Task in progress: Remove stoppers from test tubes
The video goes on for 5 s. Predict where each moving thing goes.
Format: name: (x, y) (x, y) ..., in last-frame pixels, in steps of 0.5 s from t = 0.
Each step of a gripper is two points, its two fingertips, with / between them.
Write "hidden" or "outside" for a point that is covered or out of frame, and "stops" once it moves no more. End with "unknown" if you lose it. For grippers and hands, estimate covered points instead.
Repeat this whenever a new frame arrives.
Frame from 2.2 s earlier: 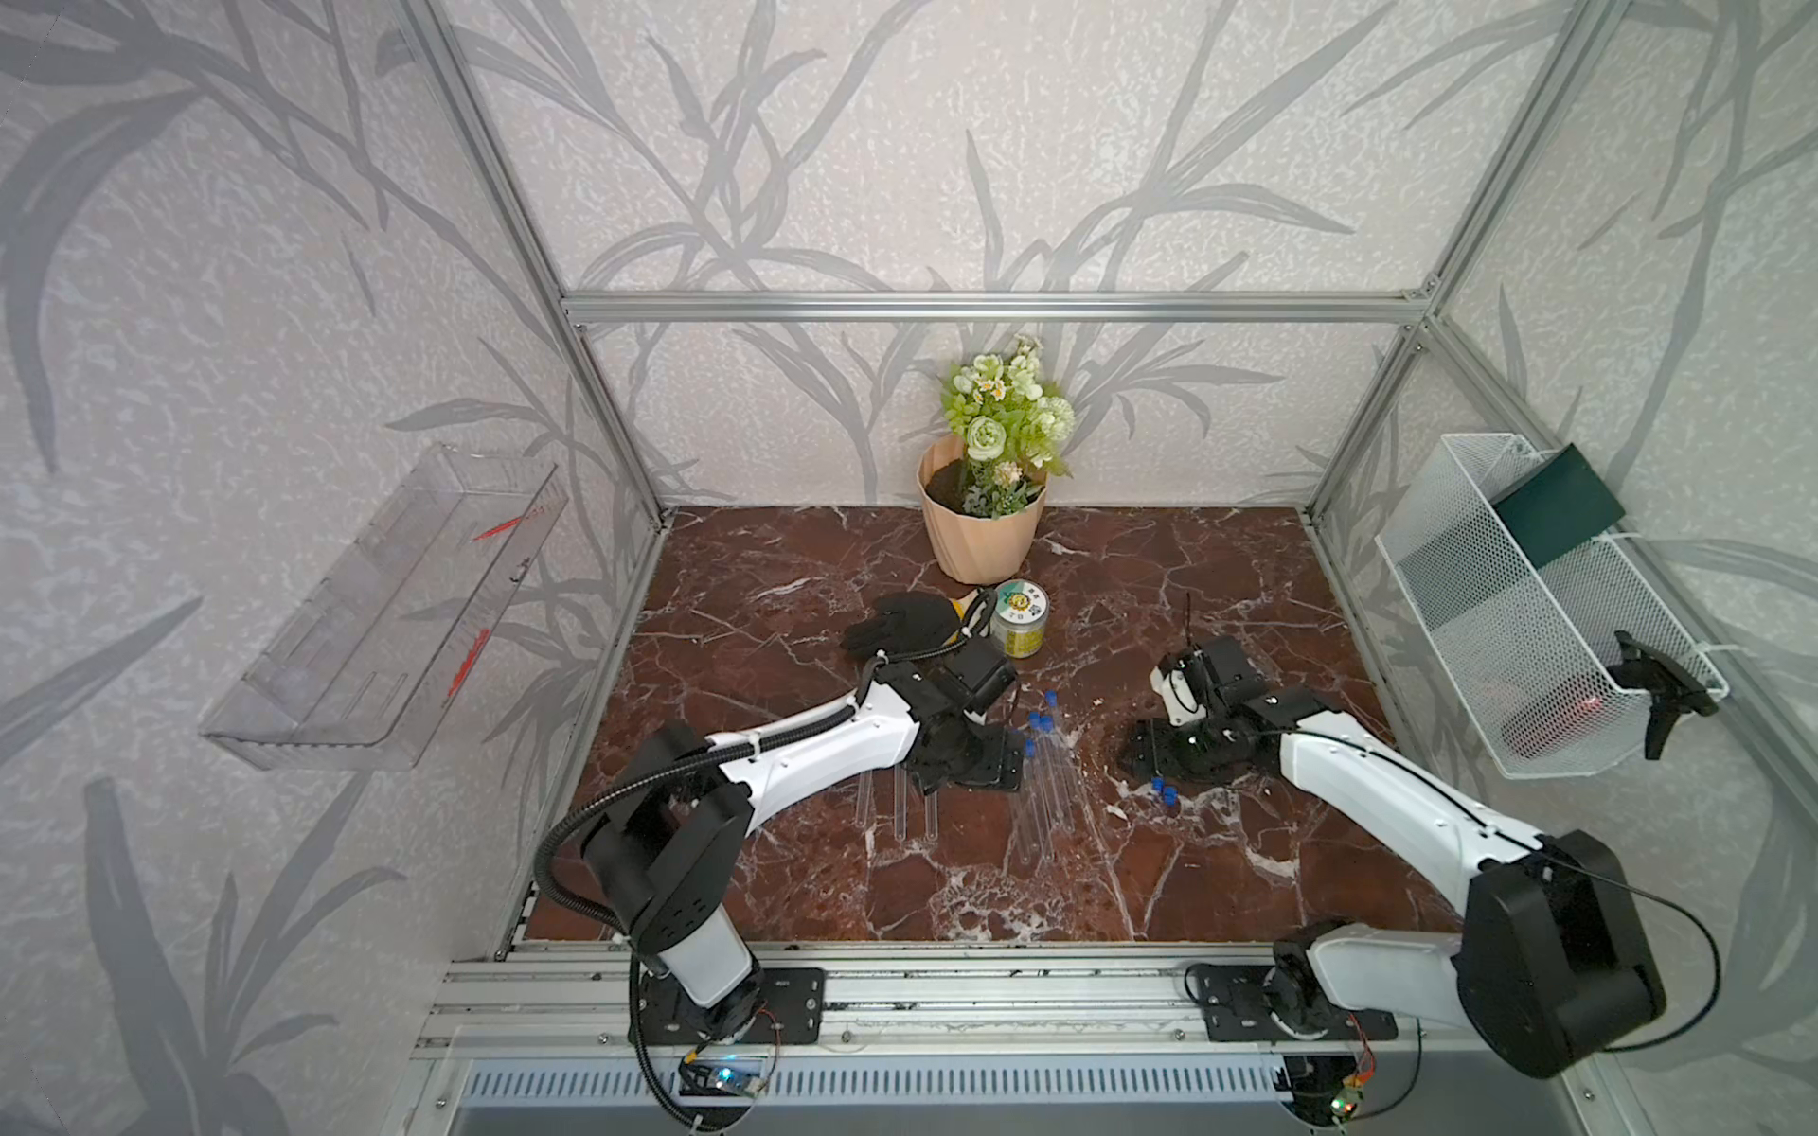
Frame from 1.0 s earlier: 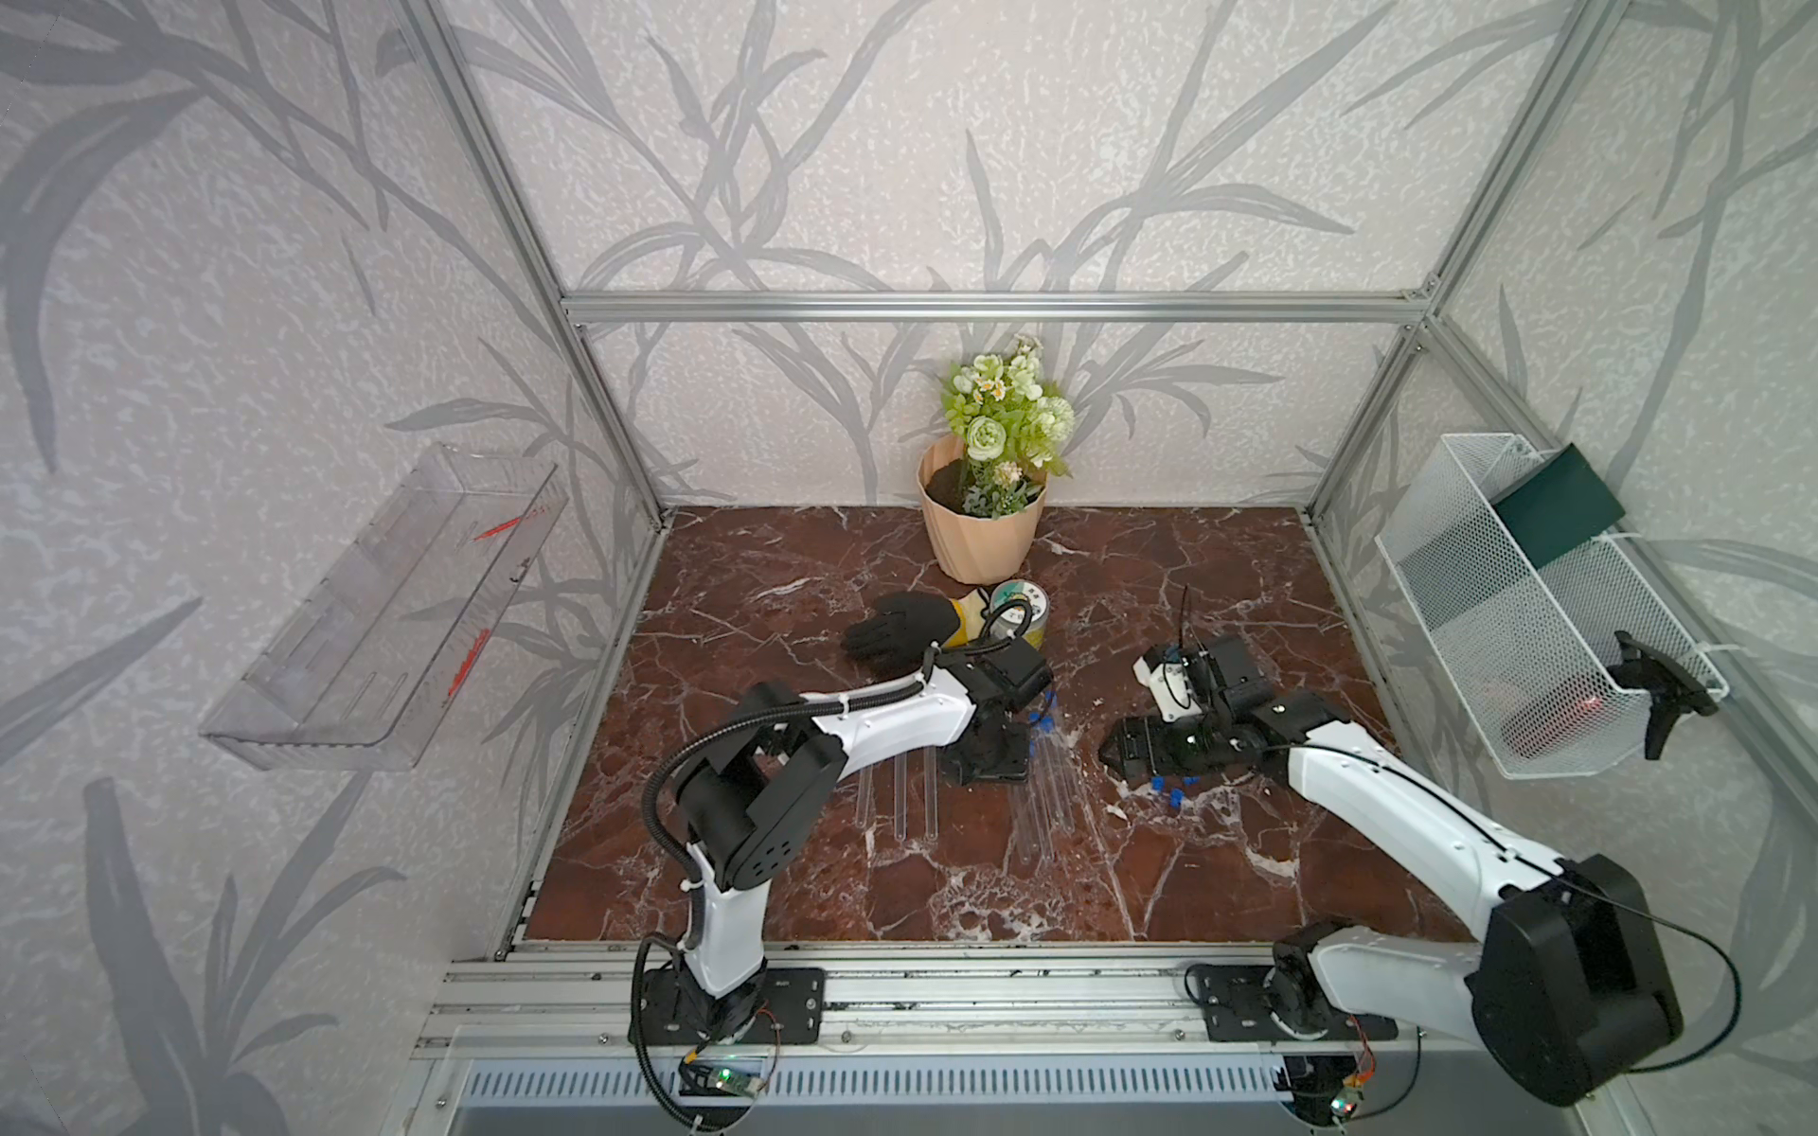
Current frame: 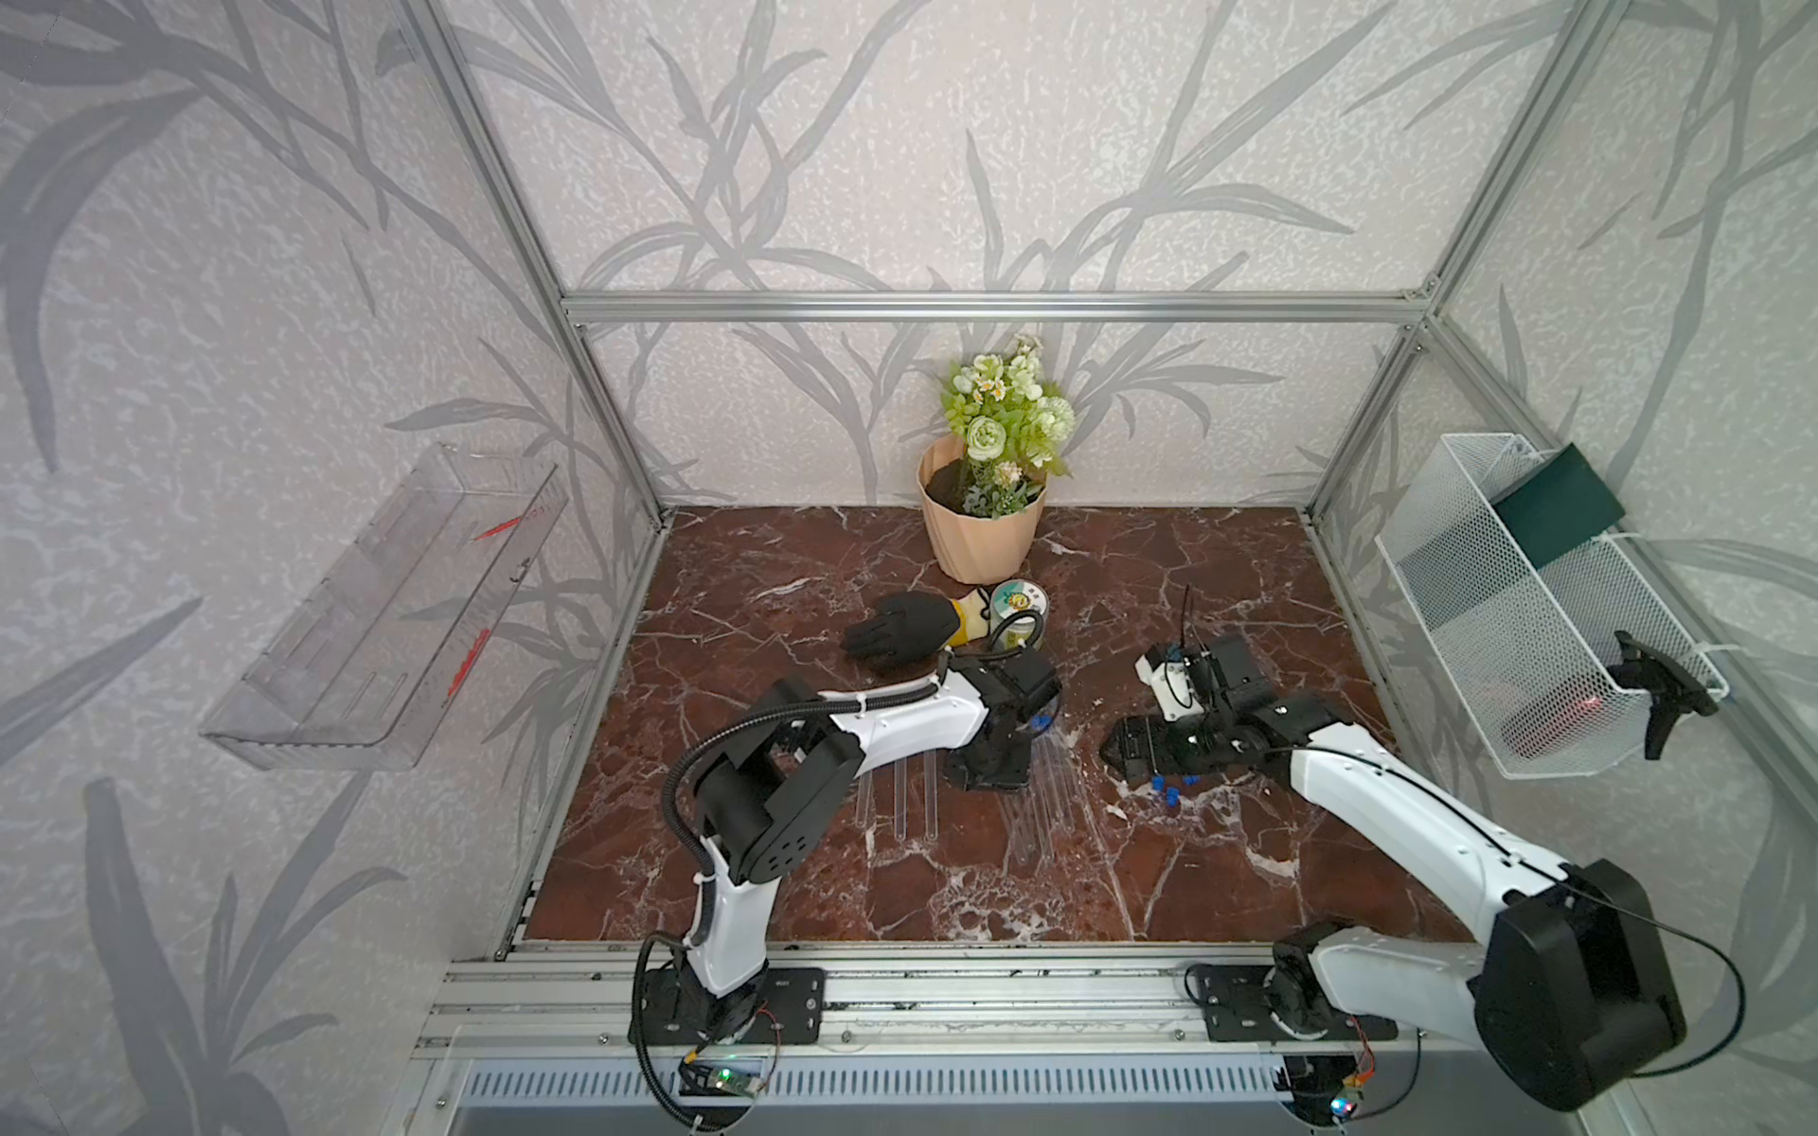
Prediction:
robot's left gripper: (981, 785)/(1007, 786) (974, 788)/(996, 791) (972, 795)/(997, 799) (977, 799)/(990, 801) (977, 800)/(985, 801) (994, 776)/(1001, 777) (1029, 779)/(1037, 780) stops
robot's right gripper: (1099, 753)/(1150, 750) (1101, 749)/(1153, 746) (1100, 749)/(1153, 746) (1100, 751)/(1153, 748) (1096, 754)/(1148, 752) (1077, 742)/(1121, 745) (1050, 731)/(1076, 735) (1034, 740)/(1052, 743) (1036, 733)/(1044, 734) stops

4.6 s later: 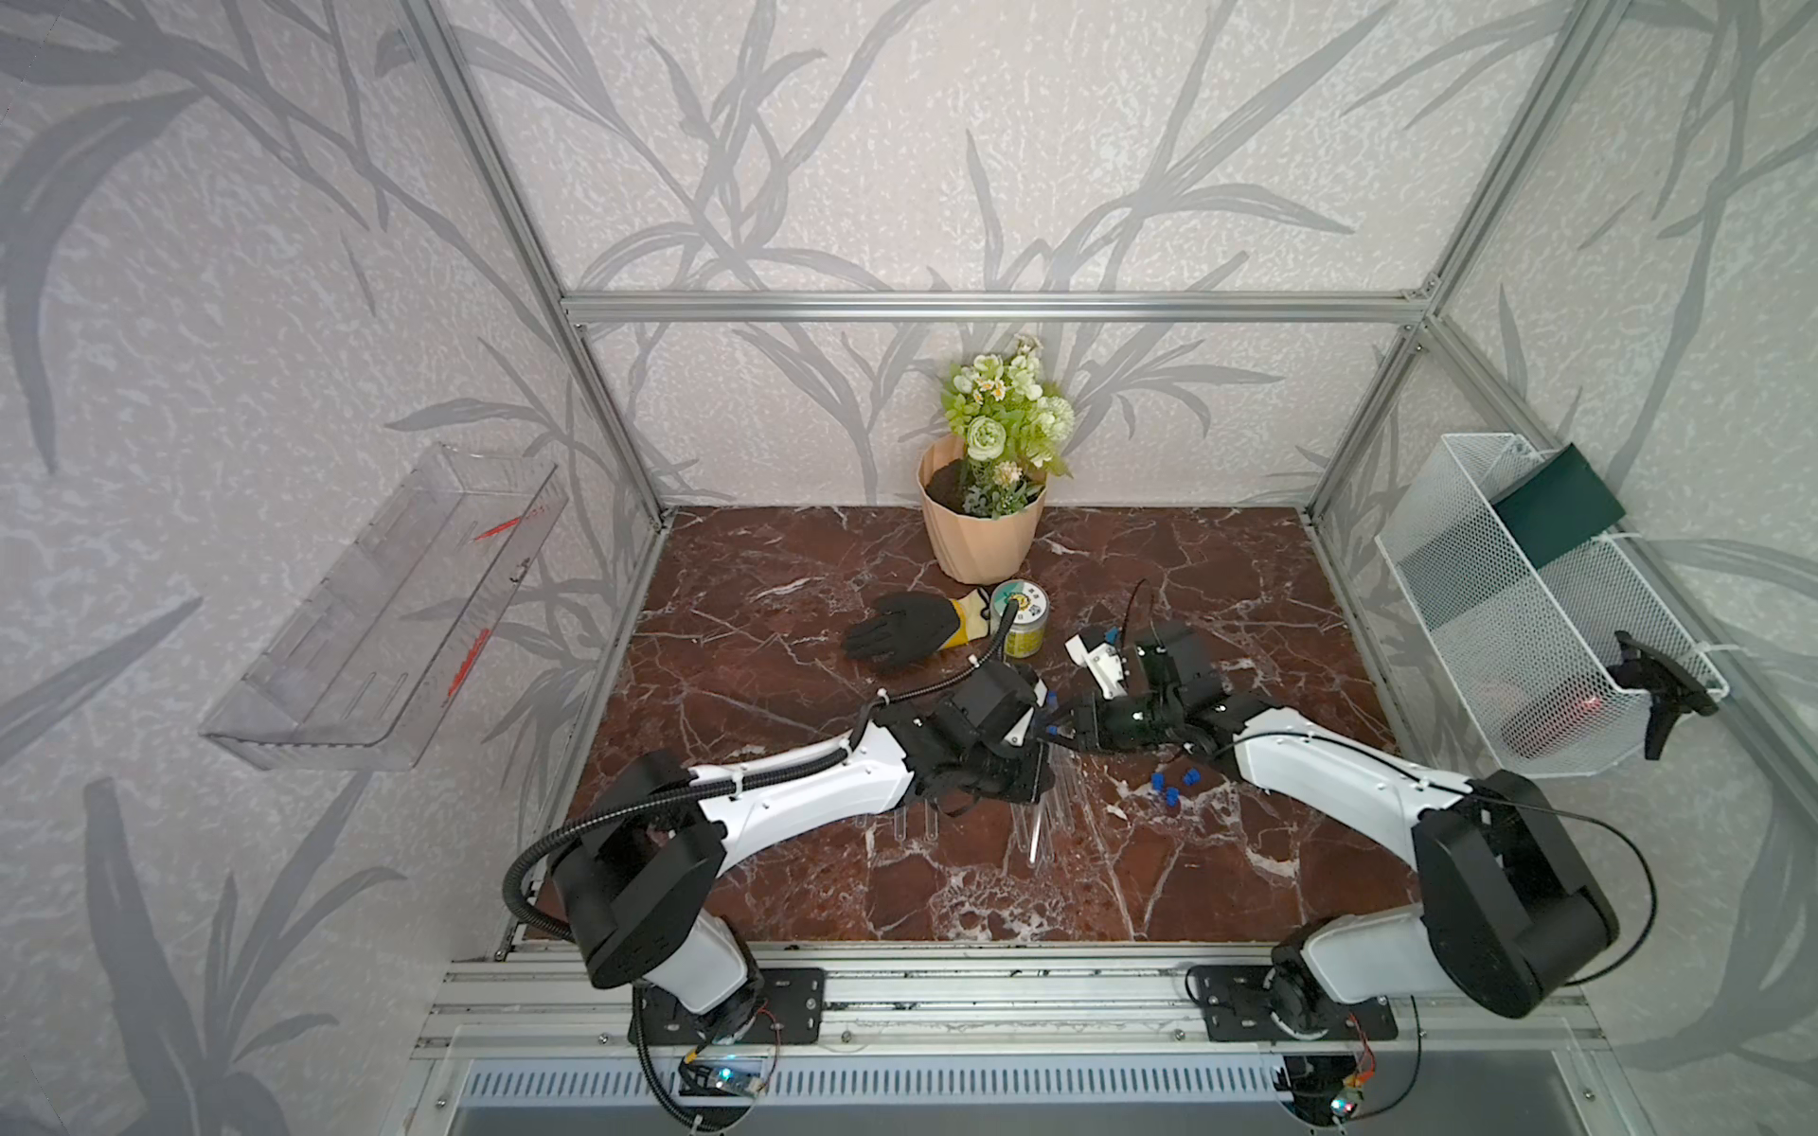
robot's right gripper: (1035, 731)/(1040, 732) (1031, 716)/(1036, 718) (1037, 710)/(1042, 711) (1039, 706)/(1044, 707) (1040, 703)/(1045, 704) (1042, 696)/(1048, 698) (1042, 696)/(1048, 697) (1047, 690)/(1052, 691) (1066, 653)/(1072, 654) (1057, 656)/(1074, 660) (1033, 715)/(1051, 718)

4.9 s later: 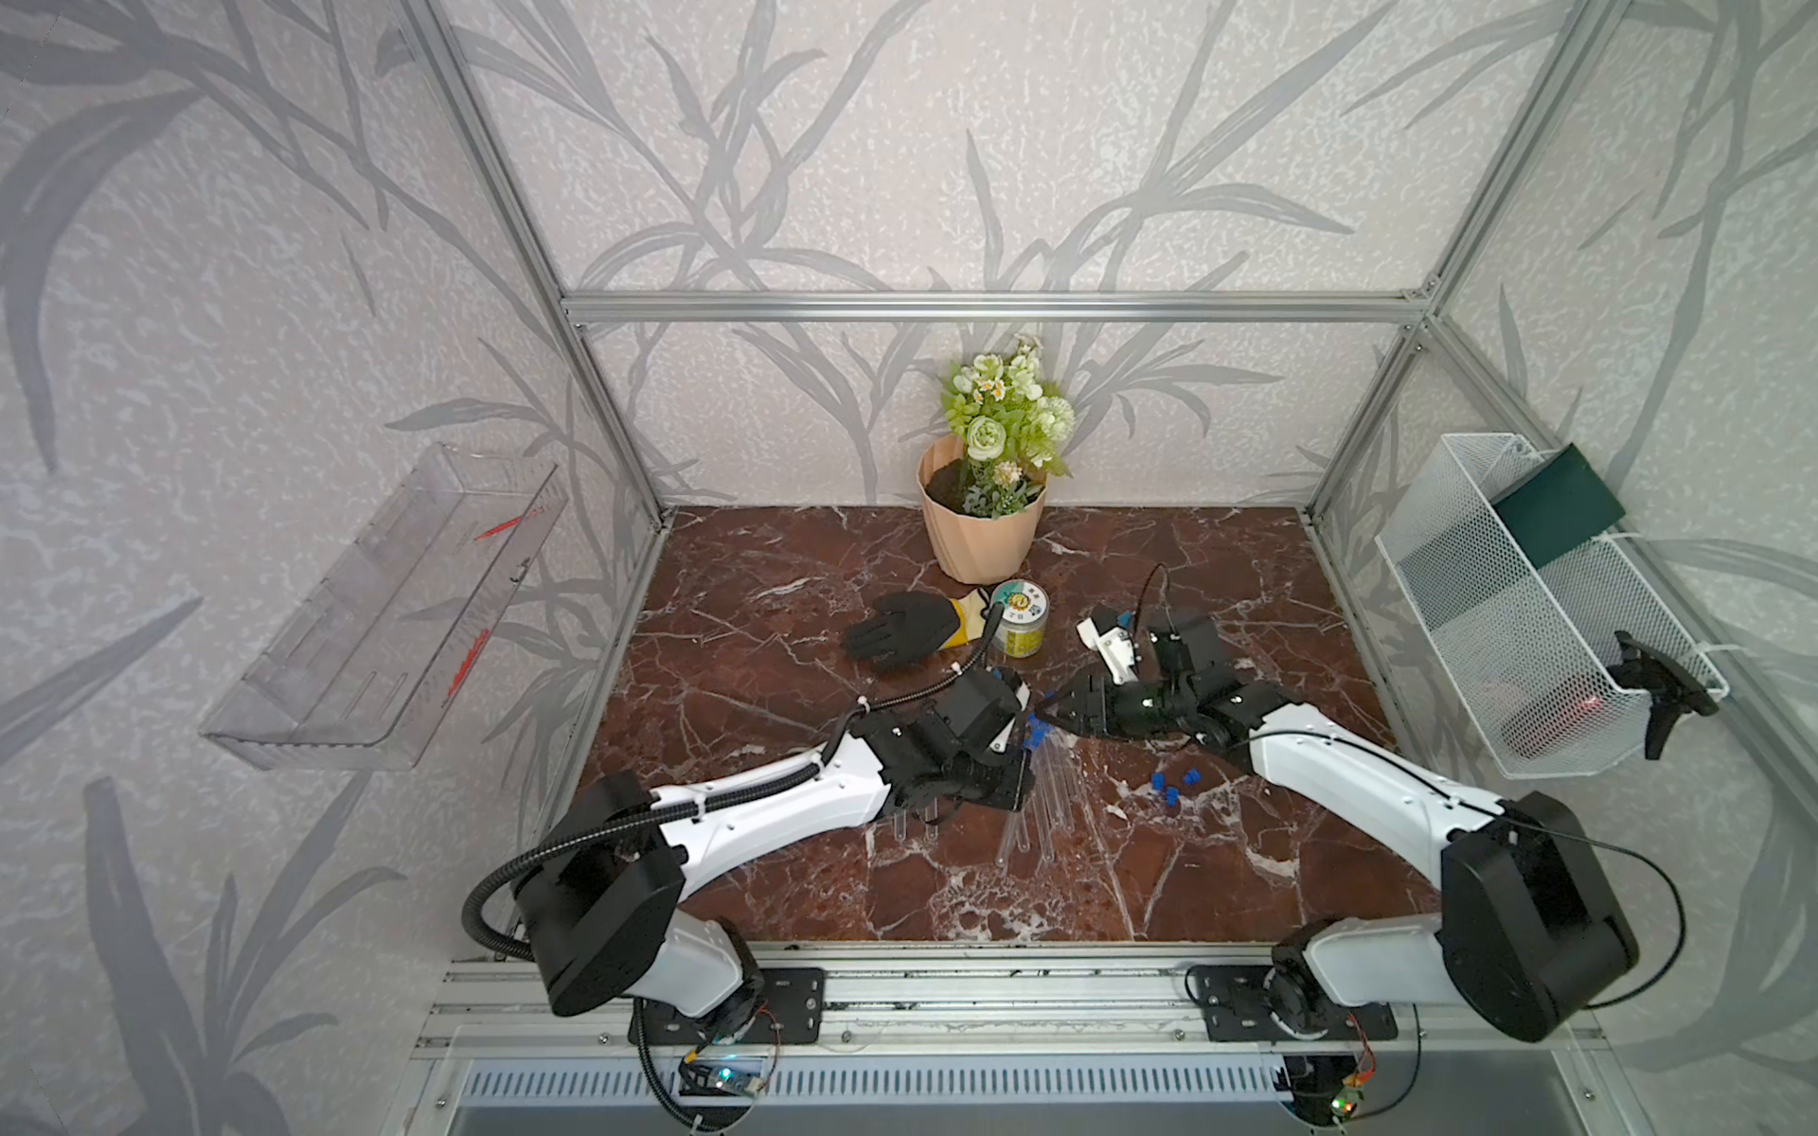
clear test tube: (1017, 798) (1017, 798) (1017, 798) (1017, 797) (1017, 793) (1018, 784) (1021, 774) (1023, 769) (1023, 761) (1023, 755) (1017, 776)
blue stopper: (1034, 736) (1034, 736) (1034, 736) (1034, 734) (1034, 729) (1033, 719) (1031, 708) (1032, 702) (1034, 696) (1032, 692) (1031, 712)
robot's left gripper: (1024, 782)/(1031, 784) (1027, 780)/(1033, 781) (1028, 778)/(1034, 780) (1027, 778)/(1034, 779) (1026, 775)/(1033, 776) (1024, 762)/(1031, 764) (1027, 756)/(1034, 757) (1029, 752)/(1036, 753) (1030, 744)/(1037, 745) stops
robot's right gripper: (1036, 711)/(1055, 715) (1020, 724)/(1037, 729) (1016, 730)/(1030, 735) (1020, 730)/(1025, 733) (1022, 725)/(1026, 727) (1017, 708)/(1021, 711) (1020, 702)/(1025, 704) (1024, 696)/(1028, 698) (1026, 688)/(1030, 690) stops

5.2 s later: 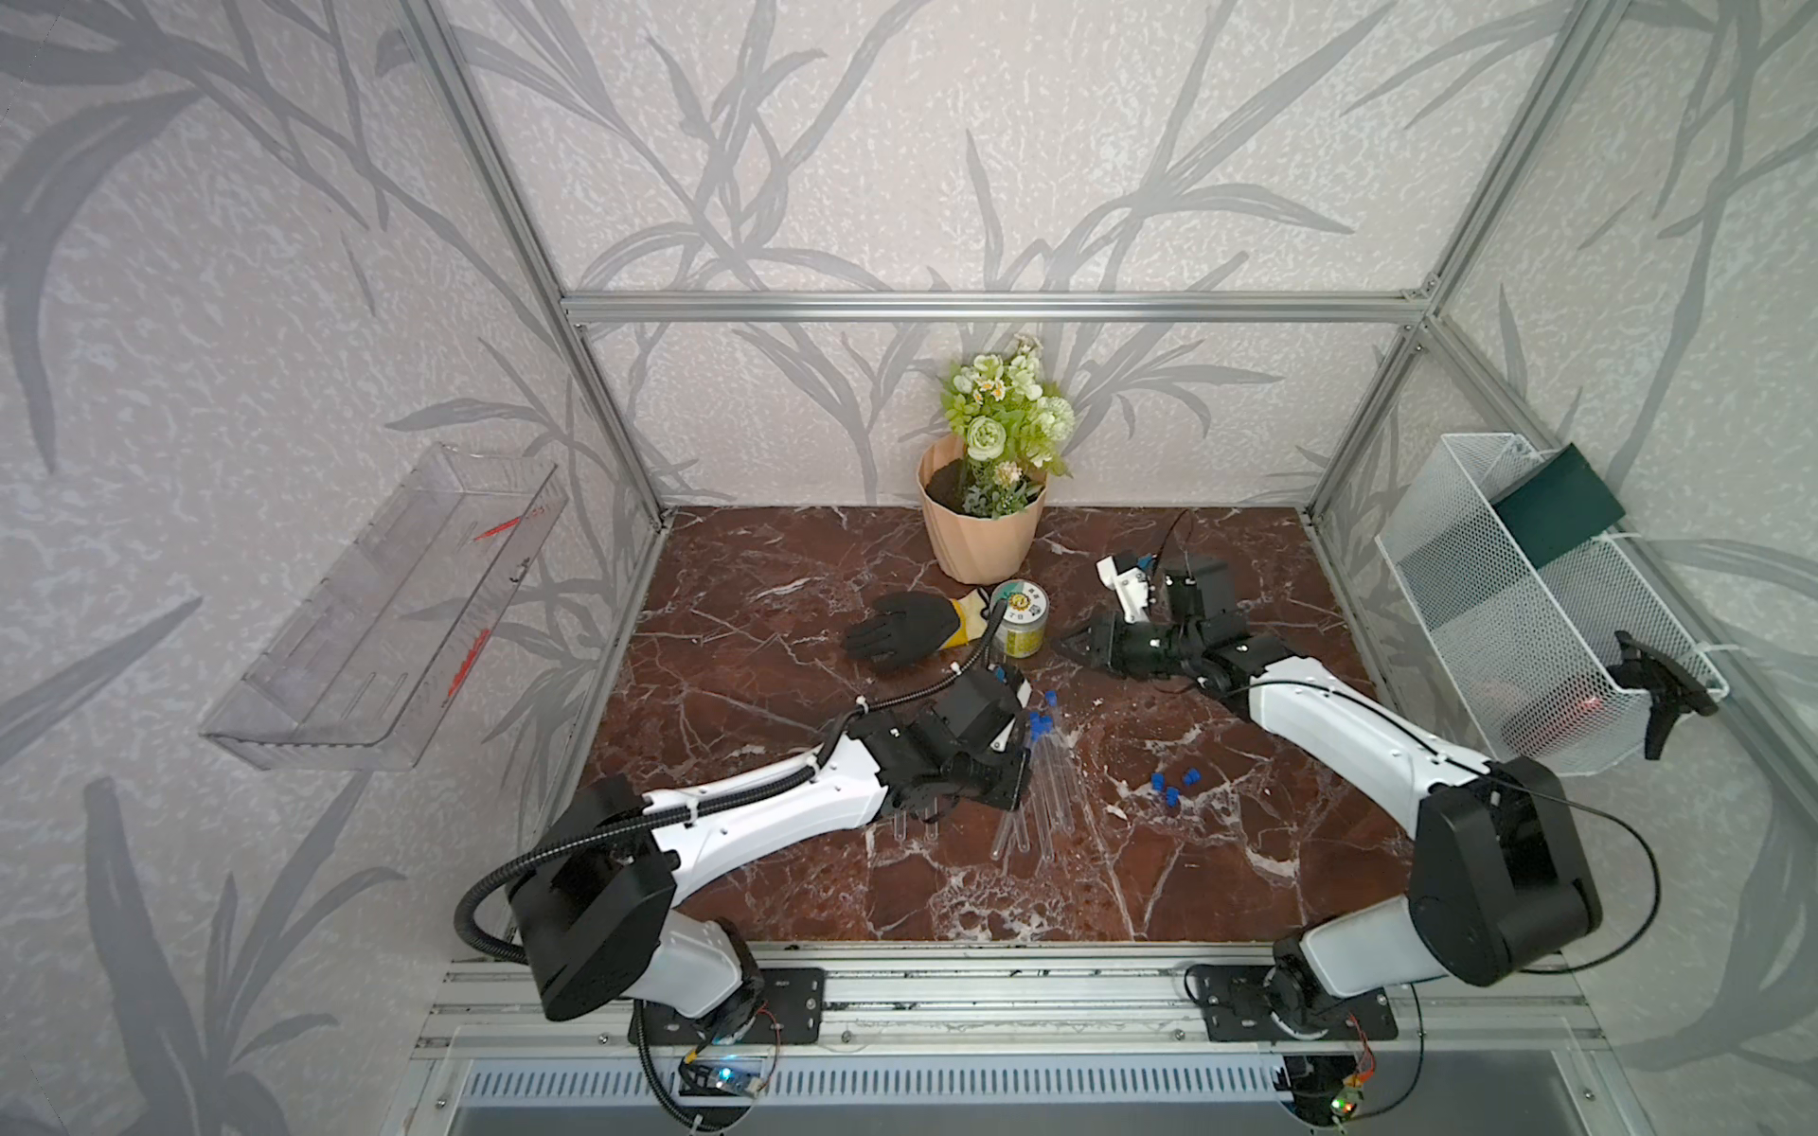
robot's right gripper: (1048, 645)/(1054, 647) (1043, 655)/(1056, 660) (1023, 716)/(1037, 722) (1015, 720)/(1027, 726) (1012, 721)/(1020, 727) (1012, 724)/(1019, 728) (1013, 726)/(1018, 729) (1013, 725)/(1017, 727) (1012, 720)/(1016, 722) (1015, 701)/(1018, 704) (1036, 702)/(1041, 705)

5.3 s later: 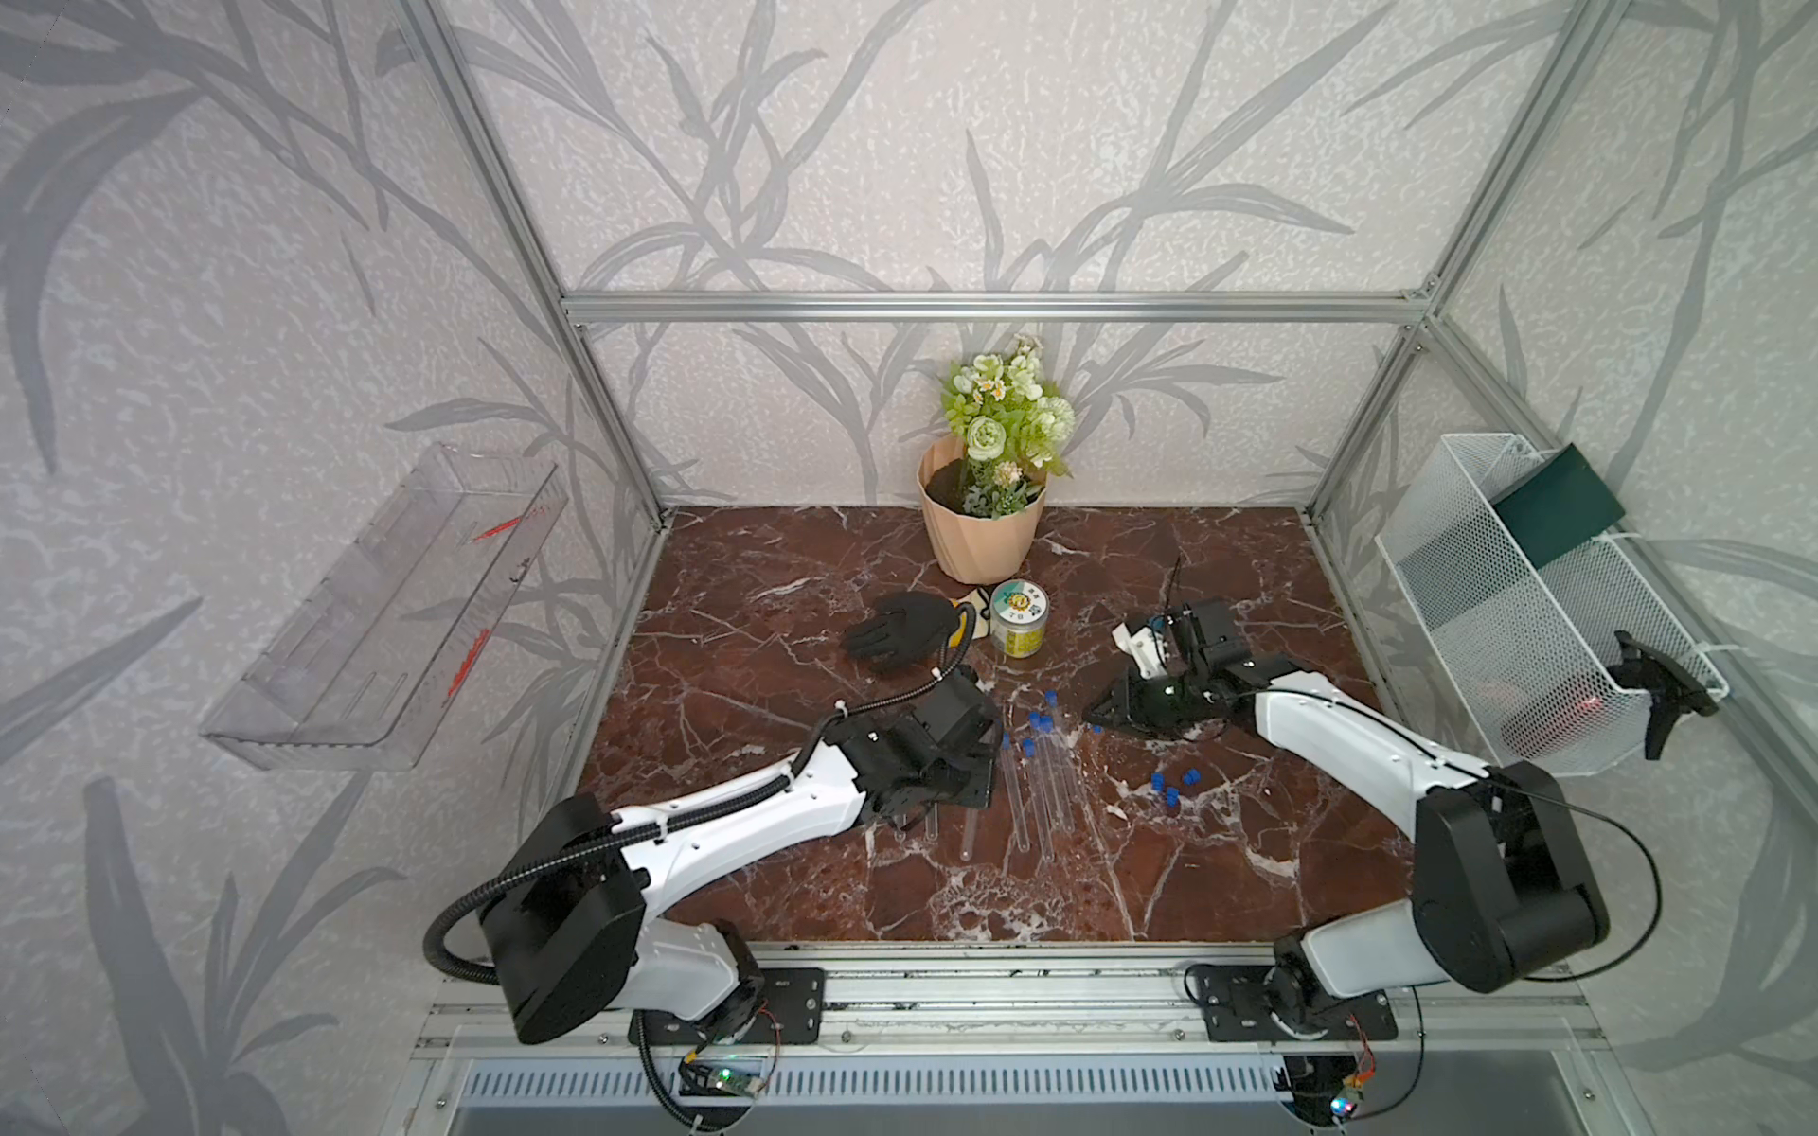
blue stopper: (1088, 719) (1108, 736) (1114, 738) (1133, 738) (1154, 743) stops
robot's left gripper: (976, 771)/(983, 772) (959, 756)/(966, 756) (956, 763)/(963, 763) (945, 765)/(970, 766) (958, 752)/(993, 756) (981, 768)/(1016, 773) (989, 768)/(1024, 772) (995, 775)/(1028, 778) (992, 777)/(1021, 780) stops
robot's right gripper: (1080, 716)/(1086, 718) (1100, 736)/(1106, 737) (1109, 736)/(1115, 737) (1121, 734)/(1128, 735) (1150, 742)/(1157, 743) (1151, 747)/(1159, 748) (1149, 743)/(1162, 744) (1152, 726)/(1178, 728) (1128, 732)/(1173, 733) stops

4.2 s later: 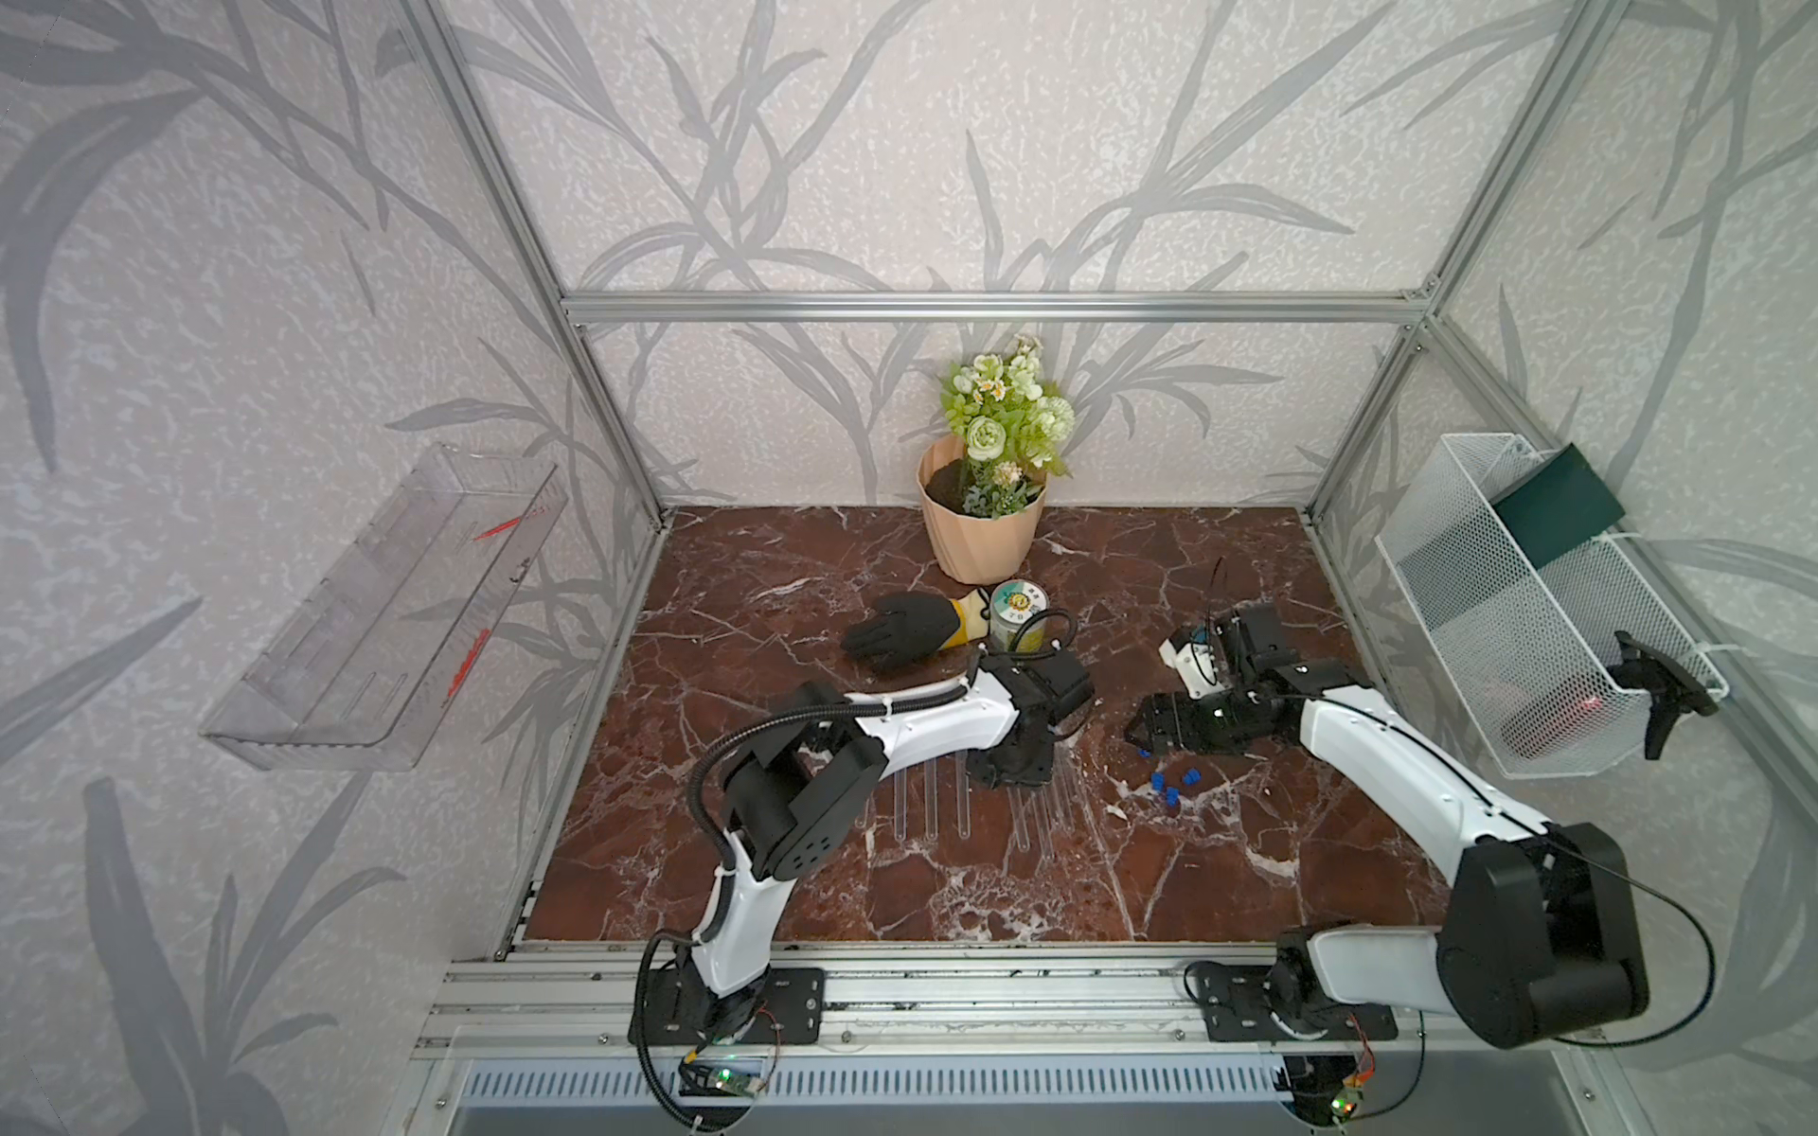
robot's left gripper: (998, 776)/(1025, 779) (996, 782)/(1011, 784) (1000, 783)/(1008, 784) (1001, 767)/(1009, 768) (1032, 769)/(1039, 770) (1048, 769)/(1056, 770) stops
robot's right gripper: (1124, 734)/(1171, 737) (1123, 732)/(1171, 735) (1123, 732)/(1171, 736) (1112, 727)/(1157, 733) (1074, 727)/(1102, 735) (1055, 732)/(1070, 737) (1048, 733)/(1057, 736) (1044, 722)/(1051, 725) stops

